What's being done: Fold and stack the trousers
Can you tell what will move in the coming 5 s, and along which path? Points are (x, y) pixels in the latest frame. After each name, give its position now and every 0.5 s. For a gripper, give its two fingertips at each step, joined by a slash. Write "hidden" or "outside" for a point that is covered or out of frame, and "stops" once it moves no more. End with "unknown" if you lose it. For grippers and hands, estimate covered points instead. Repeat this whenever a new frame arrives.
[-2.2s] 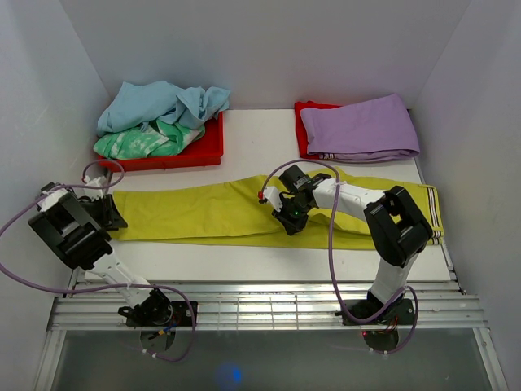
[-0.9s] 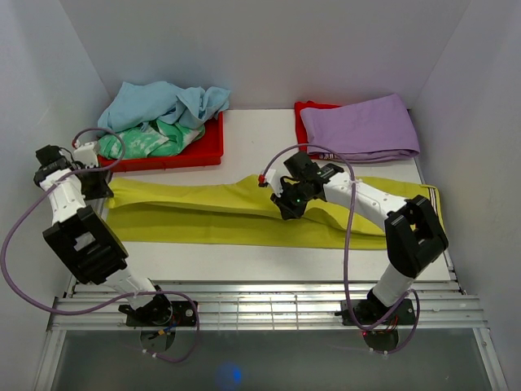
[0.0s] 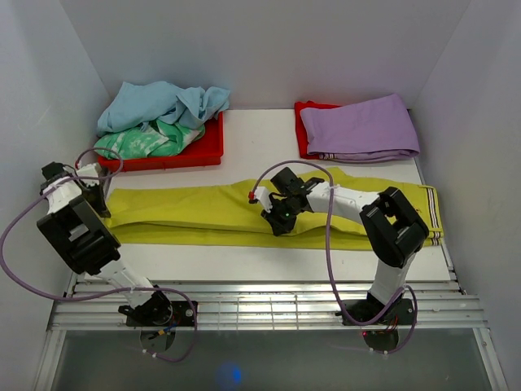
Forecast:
yellow trousers: (282, 213) (282, 214) (280, 213) (273, 215) (273, 215) (267, 210) (264, 209) (259, 209) (259, 209) (260, 210) (261, 213)
robot's left gripper: (108, 215)/(108, 215) (103, 223)/(103, 223) (106, 237)/(106, 237) (88, 212)/(88, 212) (99, 237)/(99, 237) (96, 234)/(96, 234) (96, 244)/(96, 244) (90, 245)/(90, 245) stops
robot's right gripper: (276, 233)/(276, 233) (276, 232)/(276, 232) (274, 234)/(274, 234) (265, 221)/(265, 221) (267, 234)/(267, 234) (264, 238)/(272, 217) (264, 236)/(272, 217) (284, 240)/(290, 225) (292, 234)/(296, 220) (298, 218)/(298, 218) (302, 233)/(302, 233)

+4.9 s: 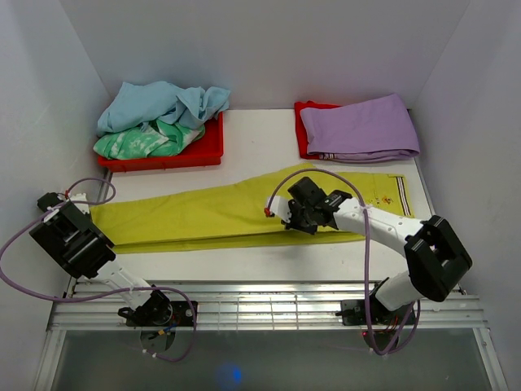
robot's left gripper: (90, 245)/(90, 245) (87, 244)/(92, 243) (119, 177)/(139, 183) (199, 241)/(200, 241) (199, 241)/(199, 241) (198, 242)/(199, 242) (199, 242)/(199, 242) (205, 191)/(219, 203) (291, 151)/(302, 159) (308, 173)/(316, 179) (316, 182)/(316, 182)
robot's right gripper: (301, 227)/(301, 227) (299, 238)/(299, 238) (298, 239)/(298, 238) (334, 203)/(346, 191) (407, 221)/(424, 220) (410, 230)/(411, 230) (417, 242)/(419, 242) (392, 190)/(408, 181) (376, 189)/(387, 182) (375, 209)/(384, 202) (369, 215)/(376, 205)

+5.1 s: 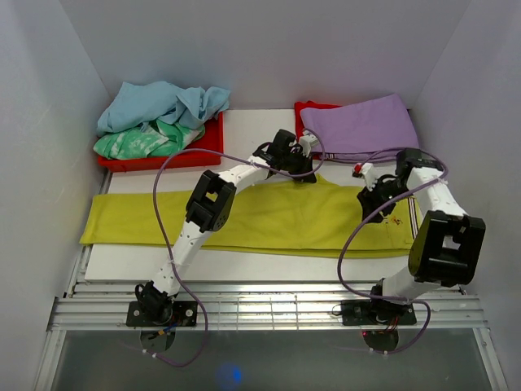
yellow trousers: (263, 219) (263, 219) (263, 219) (264, 217) (264, 216) (264, 216) (278, 214) (292, 214) (292, 214) (292, 214) (285, 214)
robot's left gripper: (316, 182)/(316, 182) (316, 181)/(316, 181) (316, 181)/(316, 181) (314, 176)/(314, 176) (313, 173)/(315, 175) (274, 130)/(293, 142) (150, 192)/(172, 189) (109, 222)/(127, 215) (106, 219)/(120, 214) (126, 214)/(126, 214) (94, 209)/(94, 209)
robot's right gripper: (363, 221)/(369, 211) (344, 254)/(346, 240) (343, 248)/(345, 239) (345, 245)/(345, 245) (343, 250)/(344, 246) (343, 222)/(356, 206) (378, 228)/(397, 216) (387, 233)/(406, 222) (395, 207)/(417, 195) (396, 202)/(417, 193) (390, 214)/(410, 205)

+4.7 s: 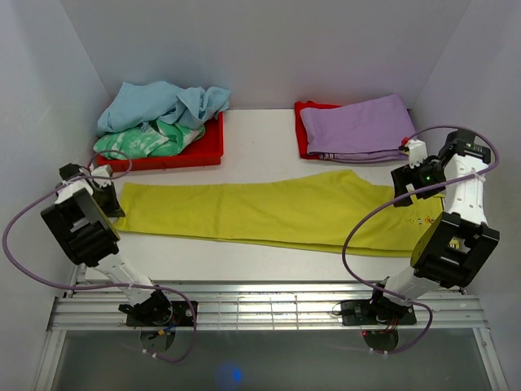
yellow trousers: (292, 214) (280, 214) (272, 214) (278, 214) (284, 214) stops
robot's left gripper: (123, 214)/(123, 214) (78, 190)/(78, 190) (195, 177)/(195, 177) (244, 182)/(244, 182) (261, 201)/(261, 201) (250, 204)/(271, 205) (194, 195)/(212, 198) (167, 211)/(187, 222) (177, 215)/(195, 217) (184, 220)/(194, 220) (189, 219)/(189, 219)
robot's right gripper: (395, 205)/(416, 196) (387, 220)/(406, 211) (385, 227)/(403, 218) (385, 230)/(403, 221) (386, 234)/(405, 226) (381, 229)/(399, 221) (353, 218)/(363, 213) (353, 233)/(364, 229) (355, 232)/(367, 228) (356, 231)/(368, 228) (362, 236)/(371, 233)

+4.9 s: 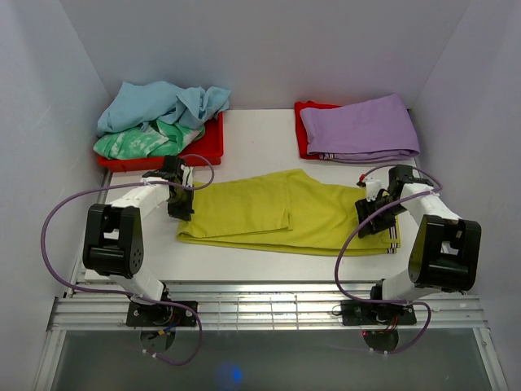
yellow trousers: (285, 215) (282, 215) (279, 215) (278, 215) (276, 214) (272, 213) (262, 209) (280, 212) (286, 211) (285, 208) (280, 208)
robot's left gripper: (189, 220)/(189, 220) (174, 218)/(174, 218) (165, 219)/(176, 219) (160, 219)/(170, 217) (167, 215)/(174, 212) (154, 202)/(154, 202) (168, 175)/(168, 175) (217, 167)/(217, 167) (249, 156)/(249, 156) (293, 164)/(293, 164) (293, 171)/(293, 171)
robot's right gripper: (360, 236)/(371, 232) (366, 239)/(374, 237) (362, 238)/(375, 234) (366, 223)/(385, 214) (388, 217)/(409, 212) (393, 220)/(415, 219) (383, 224)/(396, 227) (370, 226)/(380, 230) (364, 226)/(364, 226) (355, 226)/(355, 226) (329, 224)/(329, 224)

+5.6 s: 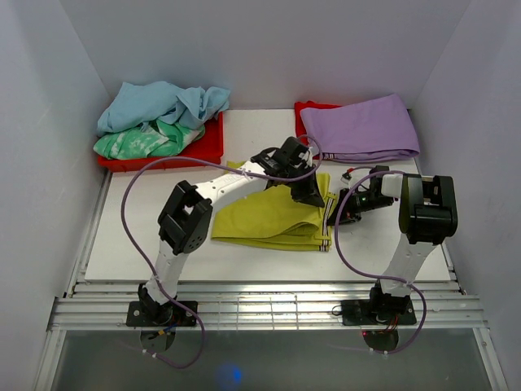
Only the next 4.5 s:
robot's left gripper: (324, 207)/(324, 207) (330, 215)/(330, 215) (326, 218)/(336, 216) (255, 161)/(271, 161) (242, 225)/(248, 220) (237, 221)/(243, 215) (215, 206)/(229, 201) (212, 225)/(227, 215) (214, 231)/(230, 220) (215, 231)/(232, 221)
robot's right gripper: (326, 223)/(326, 223) (326, 224)/(326, 224) (329, 222)/(332, 223) (335, 190)/(350, 182) (310, 243)/(319, 240) (322, 233)/(333, 227) (336, 226)/(356, 226) (327, 239)/(345, 247) (324, 244)/(328, 247) (328, 237)/(330, 238)

